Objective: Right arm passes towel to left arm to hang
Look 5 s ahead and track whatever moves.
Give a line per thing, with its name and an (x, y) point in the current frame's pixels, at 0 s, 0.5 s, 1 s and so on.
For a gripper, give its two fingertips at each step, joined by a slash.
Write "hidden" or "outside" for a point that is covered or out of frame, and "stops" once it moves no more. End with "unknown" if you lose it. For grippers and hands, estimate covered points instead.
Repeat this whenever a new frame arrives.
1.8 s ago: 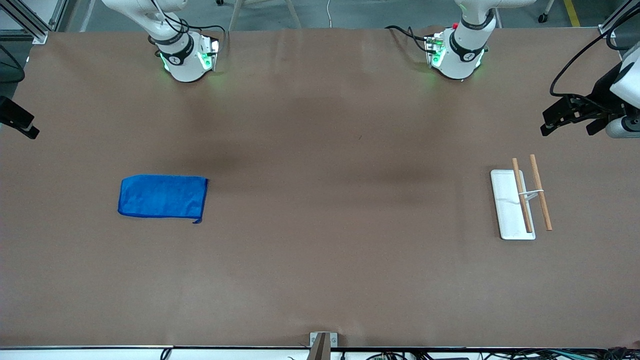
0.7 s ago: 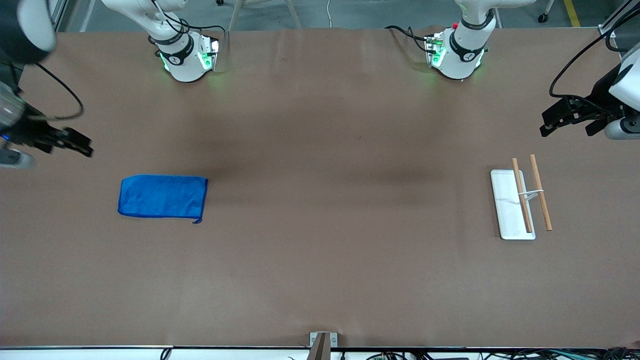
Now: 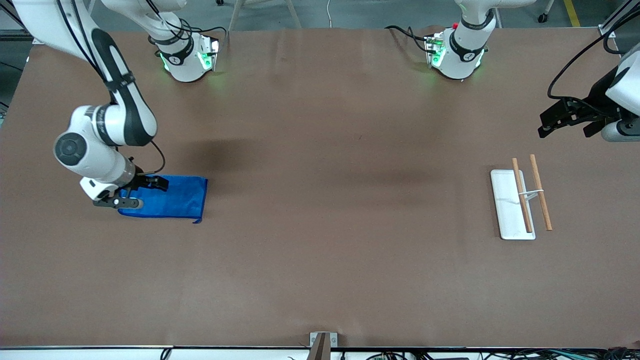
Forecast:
blue towel: (163, 197) (166, 196) (168, 195) (168, 194) (179, 189) (228, 175) (293, 152) (340, 133) (365, 123) (378, 117) (385, 113)
robot's left gripper: (542, 134)/(583, 134) (541, 135)/(583, 134) (542, 135)/(583, 134) (542, 135)/(583, 134) (539, 134)/(580, 134) (512, 127)/(548, 130) (482, 120)/(512, 128) (427, 111)/(447, 121) (404, 116)/(418, 124) (396, 117)/(401, 125) (400, 117)/(395, 128)
robot's right gripper: (137, 187)/(164, 188) (136, 194)/(160, 194) (144, 195)/(157, 195) (155, 187)/(157, 187) (155, 185)/(157, 185) (220, 171)/(222, 170) (287, 146)/(289, 146) (349, 124)/(350, 124) (369, 121)/(369, 121) (383, 109)/(383, 110) (388, 109)/(388, 110)

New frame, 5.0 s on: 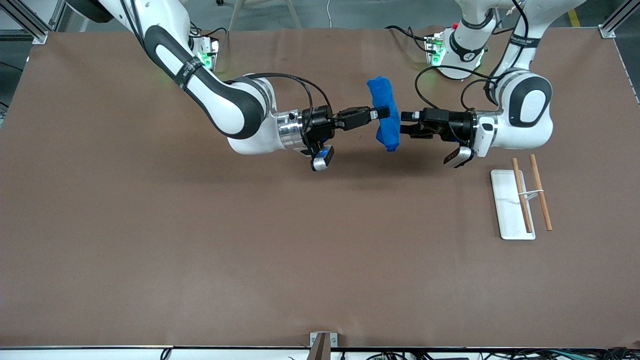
blue towel: (385, 113) (386, 112) (389, 113) (392, 114) (391, 124) (402, 139) (453, 147) (507, 159) (528, 171) (537, 177) (531, 181)
robot's left gripper: (401, 116)/(395, 128) (402, 108)/(390, 123) (400, 107)/(390, 118) (394, 109)/(393, 110) (402, 110)/(401, 111) (419, 116)/(418, 117) (465, 135)/(465, 135) (514, 143)/(515, 143) (548, 150)/(549, 150) (564, 158)/(565, 159) (572, 169)/(575, 170)
robot's right gripper: (388, 109)/(388, 110) (389, 108)/(389, 109) (391, 109)/(391, 109) (391, 109)/(391, 110) (389, 119)/(389, 120) (338, 164)/(346, 162) (236, 212)/(256, 209) (117, 215)/(147, 217) (31, 158)/(69, 164) outside/(22, 130) outside/(25, 131)

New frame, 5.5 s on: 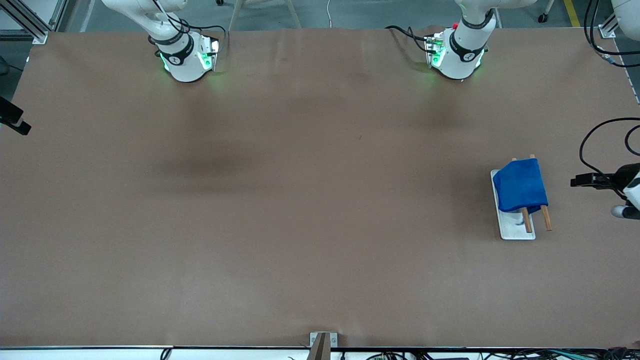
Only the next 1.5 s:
robot's left gripper: (572, 183)/(595, 186) (585, 184)/(620, 186) (560, 148)/(602, 151) (569, 119)/(615, 123)

